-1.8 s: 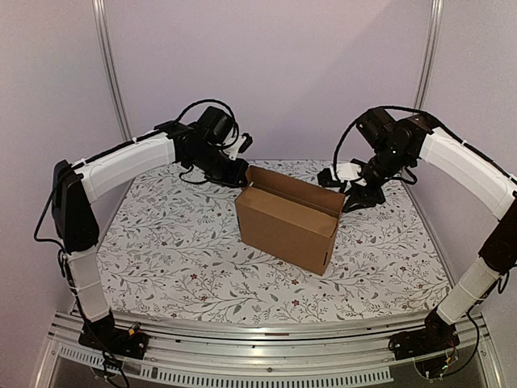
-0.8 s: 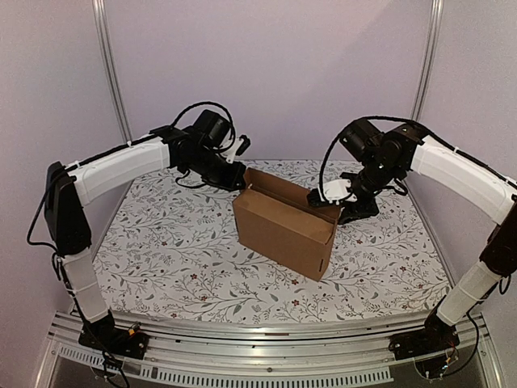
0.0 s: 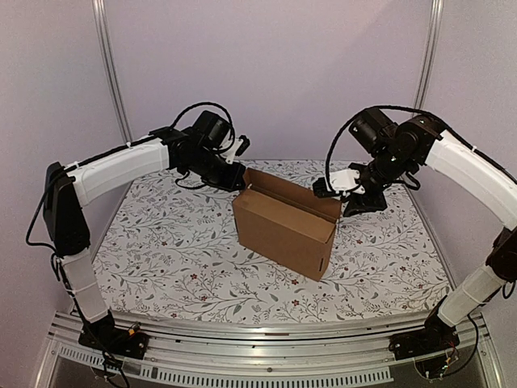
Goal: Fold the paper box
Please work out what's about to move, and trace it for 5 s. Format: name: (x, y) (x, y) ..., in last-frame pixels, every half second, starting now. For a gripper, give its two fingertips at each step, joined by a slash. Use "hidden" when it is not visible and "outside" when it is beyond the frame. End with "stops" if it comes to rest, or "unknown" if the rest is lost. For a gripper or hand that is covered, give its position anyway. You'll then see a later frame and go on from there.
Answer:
brown cardboard box: (286, 224) (285, 225) (285, 225) (285, 225) (285, 225) (284, 225) (282, 227) (279, 229) stops
robot's left gripper: (244, 189)/(244, 189) (244, 189)/(244, 189) (244, 189)/(244, 189) (244, 189)/(244, 189) (245, 189)/(245, 189) (243, 190)/(243, 190) (240, 192)/(240, 192) (239, 193)/(239, 193) (239, 194)/(239, 194) (238, 194)/(239, 194) (233, 194)/(238, 196)
robot's right gripper: (345, 215)/(342, 203) (340, 213)/(339, 204) (338, 212)/(337, 203) (340, 212)/(339, 202) (341, 213)/(339, 203) (339, 216)/(337, 206) (338, 218)/(335, 208) (335, 223)/(332, 213) stops

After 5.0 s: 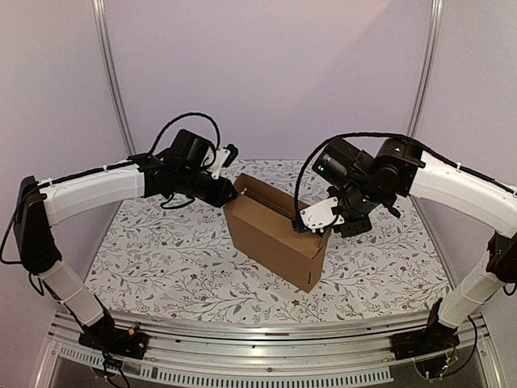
brown cardboard box: (277, 231) (280, 230) (284, 229) (286, 228) (288, 227) (293, 227) (296, 229) (297, 229) (293, 233) (296, 235) (319, 230)
robot's left gripper: (232, 194)/(237, 197) (226, 192)/(230, 194) (248, 219)/(252, 221) (258, 214)/(261, 216) (263, 214)/(266, 216) (273, 213)/(276, 215) (272, 223)/(278, 228) (268, 201)/(280, 209) (270, 204)/(282, 207) (277, 206)/(288, 209) (299, 226)/(309, 229)
robot's right gripper: (335, 227)/(333, 217) (335, 227)/(332, 217) (335, 228)/(332, 218) (333, 231)/(330, 221) (328, 231)/(325, 219) (322, 238)/(320, 223) (320, 237)/(319, 221) (326, 224)/(327, 210) (310, 217)/(312, 206) (312, 218)/(314, 207) (331, 206)/(334, 195)

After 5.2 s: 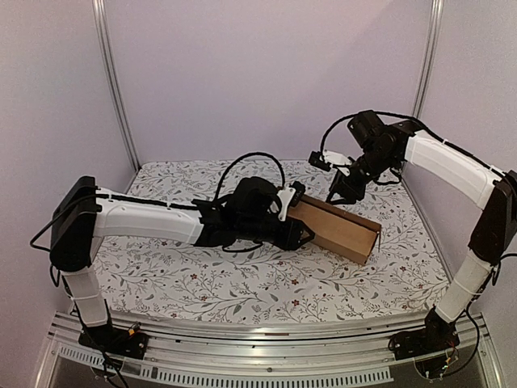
brown cardboard box: (333, 227) (332, 226) (329, 232) (320, 250) (320, 250) (323, 251) (323, 251) (311, 241) (310, 240) stops
robot's left gripper: (303, 232)/(313, 235) (303, 220)/(314, 224) (309, 208)/(320, 213) (265, 296)/(275, 305) (306, 290)/(321, 306) (316, 243)/(332, 251) (307, 235)/(320, 242) (276, 239)/(289, 254) (268, 274)/(279, 290) (284, 269)/(294, 283) (280, 269)/(295, 283)
robot's right gripper: (328, 203)/(332, 192) (328, 203)/(332, 193) (341, 199)/(346, 192) (349, 213)/(354, 205) (359, 220)/(366, 210) (357, 236)/(365, 229) (356, 248)/(364, 243) (361, 247)/(367, 241) (349, 244)/(353, 230) (341, 234)/(345, 226) (341, 230)/(344, 225)

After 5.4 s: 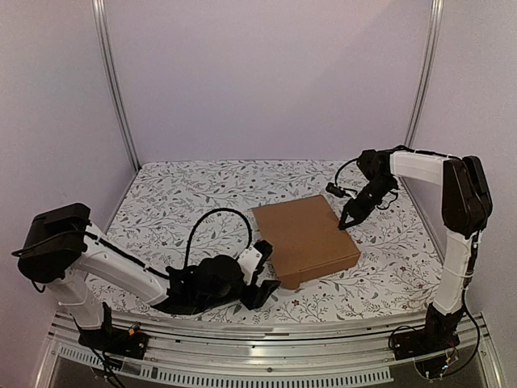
brown cardboard box: (305, 240) (320, 223) (322, 219) (327, 212) (329, 210) (335, 210) (336, 210) (336, 210) stops
robot's left gripper: (265, 270)/(280, 284) (289, 272)/(303, 290) (322, 246)/(336, 267) (339, 229)/(352, 252) (340, 227)/(353, 251) (351, 193)/(370, 210) (360, 211)/(371, 223) (357, 218)/(361, 222) (356, 217)/(356, 217) (351, 215)/(351, 215) (352, 219)/(352, 219)
robot's right gripper: (342, 228)/(345, 226) (348, 228)/(351, 227) (348, 229)/(351, 227) (350, 240)/(353, 239) stops

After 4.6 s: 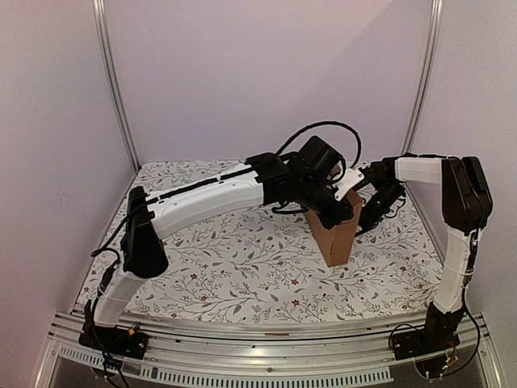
robot's left gripper: (350, 216)/(350, 217) (352, 219)/(352, 219) (344, 215)/(344, 215) (346, 220)/(346, 220) (347, 219)/(347, 219) (347, 217)/(347, 217) (344, 216)/(344, 218) (328, 215)/(333, 222) (303, 222)/(311, 229) (292, 220)/(302, 225) (268, 202)/(281, 207)
robot's right gripper: (349, 237)/(352, 236) (348, 237)/(352, 236) (348, 238)/(351, 237) (349, 236)/(352, 235) (361, 167)/(367, 166) (346, 167)/(352, 166) (338, 177)/(342, 175) (339, 178)/(342, 176) (337, 179)/(339, 176) (336, 177)/(338, 175) (334, 178)/(335, 175)

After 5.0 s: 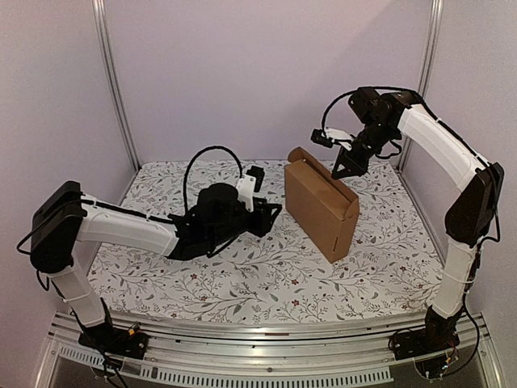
robot's left gripper: (266, 202)/(280, 207) (240, 151)/(258, 154) (253, 179)/(268, 183) (263, 189)/(279, 196) (255, 193)/(272, 199) (246, 173)/(265, 181) (255, 164)/(270, 171) (267, 171)/(271, 173) (271, 168)/(272, 168) stops
robot's right gripper: (334, 178)/(334, 175) (330, 176)/(330, 173) (329, 176)/(331, 170) (329, 173)/(334, 165) (330, 177)/(331, 175) (331, 178)/(332, 176) (332, 181)/(333, 180) (332, 178)/(332, 178) (327, 183)/(332, 176) (325, 190)/(332, 180) (327, 192)/(333, 183)

